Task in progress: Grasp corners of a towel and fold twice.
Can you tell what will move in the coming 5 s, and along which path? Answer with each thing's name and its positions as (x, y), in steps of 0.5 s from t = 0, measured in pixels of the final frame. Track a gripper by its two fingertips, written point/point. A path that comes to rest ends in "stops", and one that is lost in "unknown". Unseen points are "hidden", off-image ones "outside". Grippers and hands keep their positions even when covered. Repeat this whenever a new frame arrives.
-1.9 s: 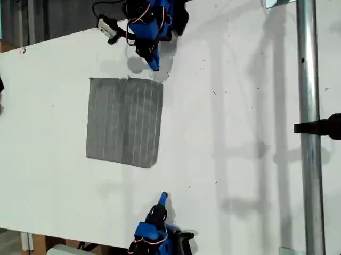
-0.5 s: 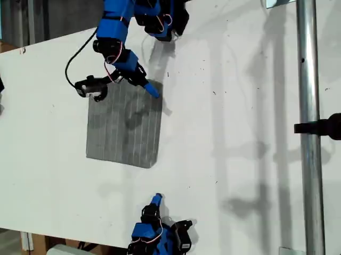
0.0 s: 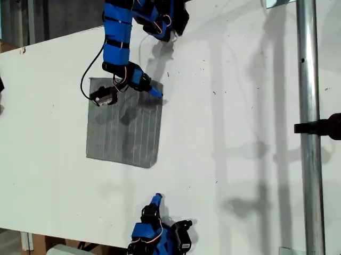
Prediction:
gray striped towel: (125, 121) (123, 120) (123, 120) (123, 120) (123, 120) (123, 120) (123, 121) (126, 122) (133, 122) (132, 120) (126, 117)
robot's left gripper: (159, 192)/(159, 192) (159, 192)/(159, 192) (155, 192)/(155, 192) (143, 172)/(143, 172) (138, 158)/(126, 170) (149, 156)/(138, 167) (147, 162)/(141, 171) (155, 163)/(153, 164) (155, 163)/(152, 165) (142, 164)/(141, 166) (110, 157)/(110, 158)
robot's right gripper: (150, 82)/(142, 69) (153, 83)/(151, 80) (153, 86)/(153, 85) (154, 86)/(153, 86) (154, 87)/(154, 87) (154, 87)/(154, 87) (154, 87)/(154, 87) (155, 89)/(155, 89) (174, 93)/(174, 93) (157, 88)/(157, 87) (120, 78)/(120, 78)

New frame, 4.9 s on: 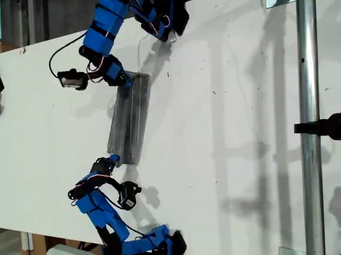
gray striped towel: (128, 118) (118, 114) (121, 113) (125, 113) (128, 113) (128, 113) (128, 113) (128, 114) (127, 117) (131, 113) (136, 109)
robot's left gripper: (118, 158)/(117, 160) (100, 152)/(99, 153) (118, 153)/(117, 155) (118, 162)/(116, 168) (107, 168)/(103, 183) (122, 180)/(115, 194) (145, 192)/(145, 192) (151, 190)/(151, 190) stops
robot's right gripper: (130, 81)/(130, 80) (110, 73)/(110, 73) (131, 73)/(131, 73) (139, 76)/(139, 73) (132, 75)/(130, 64) (137, 62)/(138, 52) (144, 60)/(150, 43) (141, 64)/(148, 43) (134, 84)/(138, 74) (147, 63)/(147, 62) (123, 103)/(123, 103)

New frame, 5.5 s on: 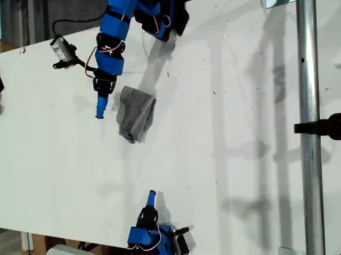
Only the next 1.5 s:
robot's right gripper: (98, 110)/(102, 105) (109, 72)/(109, 72) (142, 69)/(142, 69) (147, 64)/(147, 63)

